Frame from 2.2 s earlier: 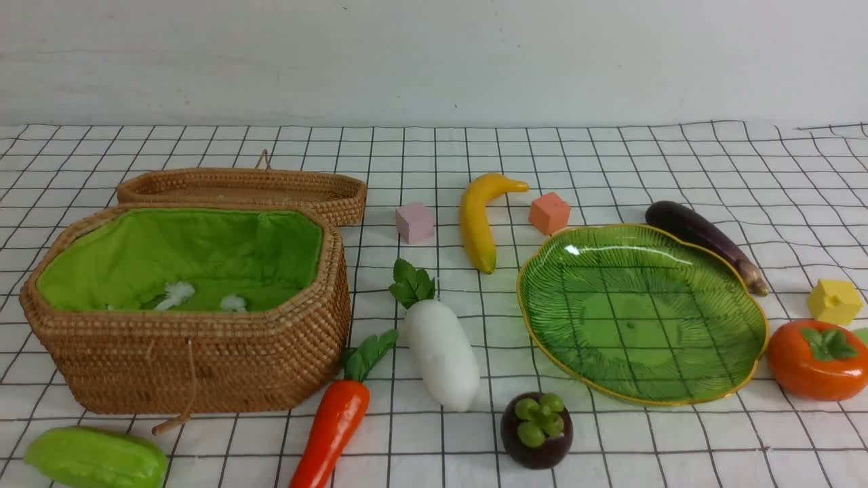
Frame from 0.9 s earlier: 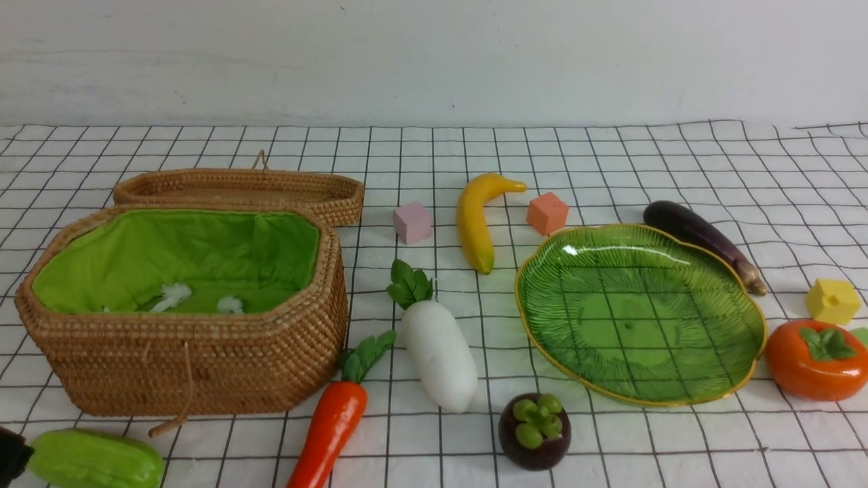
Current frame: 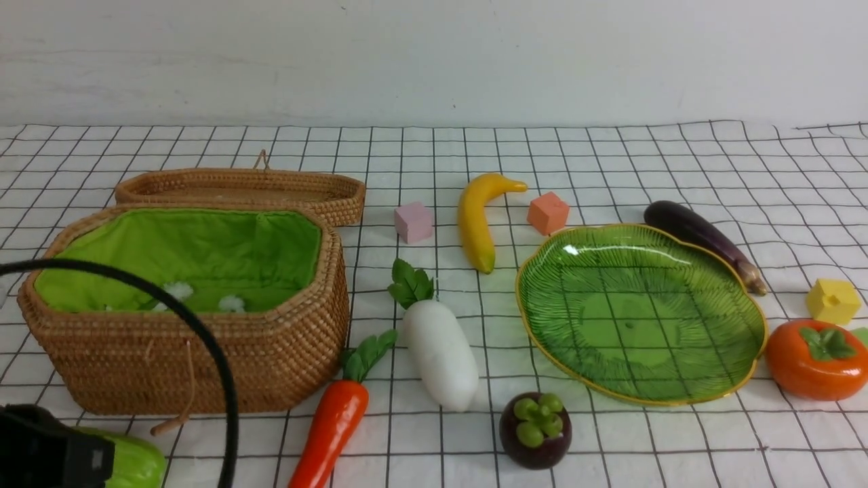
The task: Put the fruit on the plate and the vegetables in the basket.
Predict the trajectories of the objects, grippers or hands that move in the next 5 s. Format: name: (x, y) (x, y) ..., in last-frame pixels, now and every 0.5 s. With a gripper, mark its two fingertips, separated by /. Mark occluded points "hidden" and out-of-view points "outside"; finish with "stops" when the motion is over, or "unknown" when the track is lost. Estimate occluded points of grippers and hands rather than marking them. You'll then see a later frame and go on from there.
green cucumber: (96, 458) (96, 458) hidden (96, 458) (96, 458) (96, 458) (96, 458) (90, 464) (59, 469) (61, 402) (153, 248)
robot's left gripper: (98, 461)/(98, 461) outside outside outside outside (74, 467)/outside (112, 437)/outside (126, 442)/outside (114, 476)/outside (19, 289)/(52, 349) (169, 193)/(192, 244)

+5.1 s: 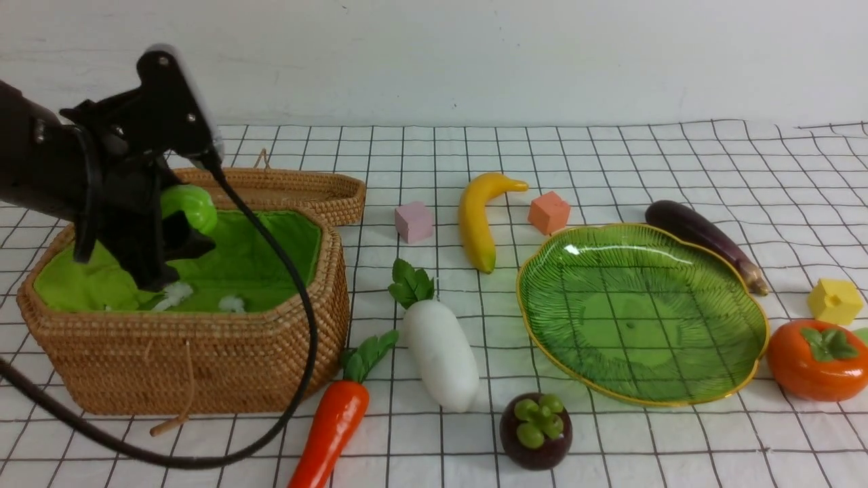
green cucumber: (171, 217) (206, 289) hidden hidden hidden hidden hidden (194, 297) hidden hidden hidden
orange carrot: (336, 422) (336, 422) (336, 422) (336, 422) (337, 419) (334, 400) (240, 322) (178, 253) hidden hidden hidden
robot's left gripper: (183, 200)/(204, 248) (183, 186)/(218, 253) (280, 326)/(280, 326) (291, 462)/(336, 479) (300, 482)/outside (278, 476)/outside (119, 238)/(130, 279) (87, 256)/(93, 294) (104, 233)/(152, 282) (447, 366)/(463, 372) (412, 333)/(485, 339)

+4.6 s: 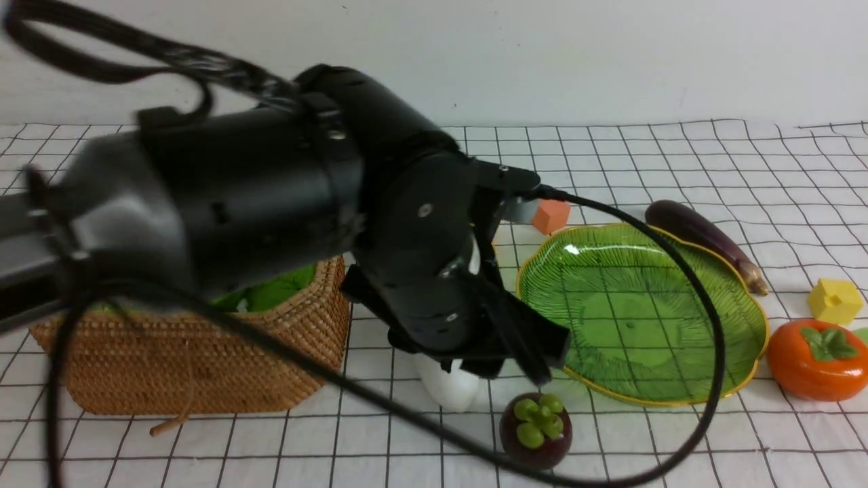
white radish: (438, 343) (438, 343) (431, 329) (328, 169) (201, 213) (200, 279) (199, 293) stops
robot's left gripper: (452, 350)/(489, 361) (412, 346)/(480, 352) (409, 354)/(462, 365) (265, 172)/(299, 229) (139, 209)/(161, 260) (121, 195)/(160, 257) (201, 189)/(201, 189) (148, 414)/(148, 414) (77, 421)/(77, 421) (81, 432)/(81, 432) (81, 432)/(81, 432)
robot's right gripper: outside outside outside outside outside outside (827, 358)/(854, 337) (608, 377)/(636, 364) (528, 417)/(569, 392) (506, 451)/(569, 416) (507, 460)/(562, 431)

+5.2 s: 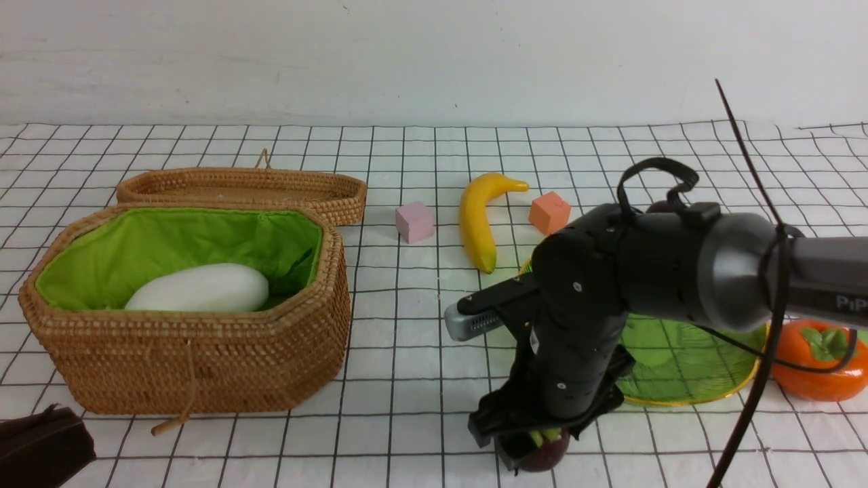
purple mangosteen: (534, 434) (640, 278) (644, 292) (647, 307) (649, 319) stops
yellow banana: (481, 217) (481, 217) (481, 217) (481, 217) (489, 204) (525, 142) (562, 79) (659, 195) (610, 294) (606, 317) (606, 317)
robot's right gripper: (508, 461)/(561, 430) (586, 303)/(649, 278) (625, 315)/(680, 308) (579, 214)/(632, 214) (453, 239)/(498, 236) (471, 255)/(495, 251) (508, 144)/(538, 138) (647, 267)/(680, 261) (581, 309)/(615, 305) (674, 228)/(732, 215) (722, 232)/(769, 232)

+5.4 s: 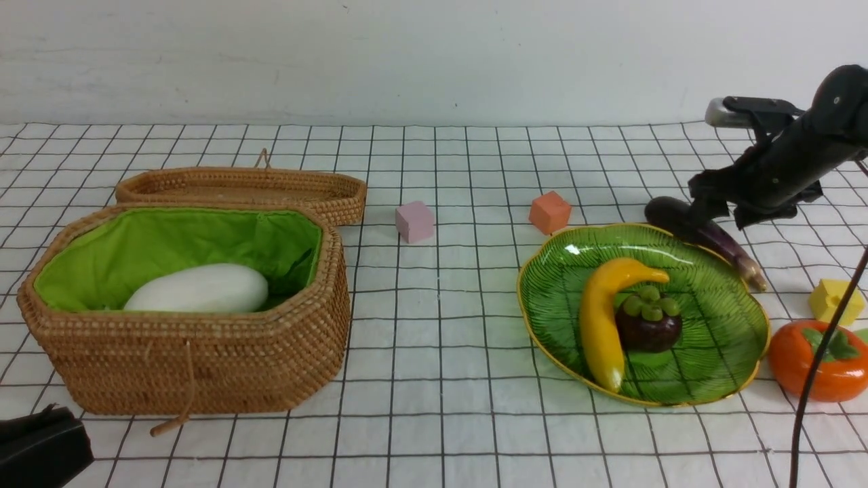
purple mangosteen: (648, 320) (648, 320) (648, 320) (648, 320) (648, 320) (648, 320) (648, 320) (648, 320) (648, 320) (642, 317) (631, 313)
yellow banana: (606, 317) (606, 317) (606, 317) (606, 317) (606, 317) (606, 317) (606, 317) (606, 317) (606, 317) (599, 316) (587, 314)
purple eggplant: (705, 240) (719, 237) (731, 233) (445, 194) (219, 172) (228, 218) (233, 245) stops
orange persimmon: (818, 359) (818, 359) (818, 359) (818, 359) (818, 359) (818, 359) (818, 359) (818, 359) (818, 359) (810, 352) (793, 340)
green leaf-shaped plate: (643, 314) (643, 314) (643, 314) (643, 314) (643, 314) (643, 314) (643, 314) (643, 314) (643, 314) (636, 312) (623, 309)
robot's left gripper: (77, 431)/(83, 437) (77, 432)/(83, 438) (75, 429)/(82, 437) (37, 392)/(46, 398) outside outside (5, 323)/(13, 327) outside outside stops
robot's right gripper: (691, 221)/(733, 222) (689, 229)/(730, 228) (703, 234)/(734, 231) (478, 62)/(502, 56) (168, 204)/(199, 173) (149, 227)/(200, 171) (494, 97)/(494, 97) (845, 280)/(865, 281) (835, 336)/outside (814, 339)/outside (787, 323)/(838, 362)

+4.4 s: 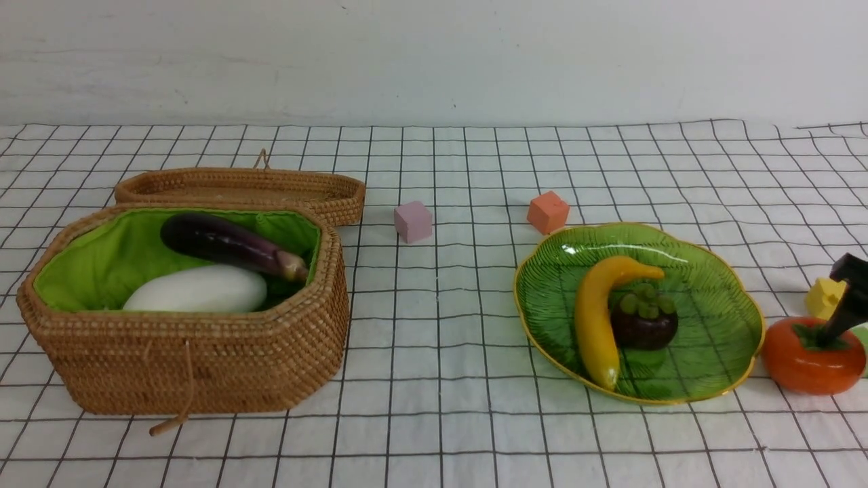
purple mangosteen: (644, 319) (631, 313) (631, 313) (631, 313) (631, 313) (631, 335) (633, 358) stops
yellow banana: (602, 316) (587, 314) (587, 314) (587, 314) (587, 314) (582, 312) stops
orange persimmon: (814, 355) (793, 340) (791, 338) (821, 290) (697, 236) (688, 291) (692, 320) stops
robot's left gripper: outside outside outside outside outside outside (105, 479)/outside outside outside stops
robot's right gripper: (818, 343)/outside (787, 325)/(839, 364) (784, 320)/(828, 354) (814, 270)/(862, 299) (698, 213)/(738, 239) (673, 247)/(729, 270) (842, 178)/outside outside outside outside outside

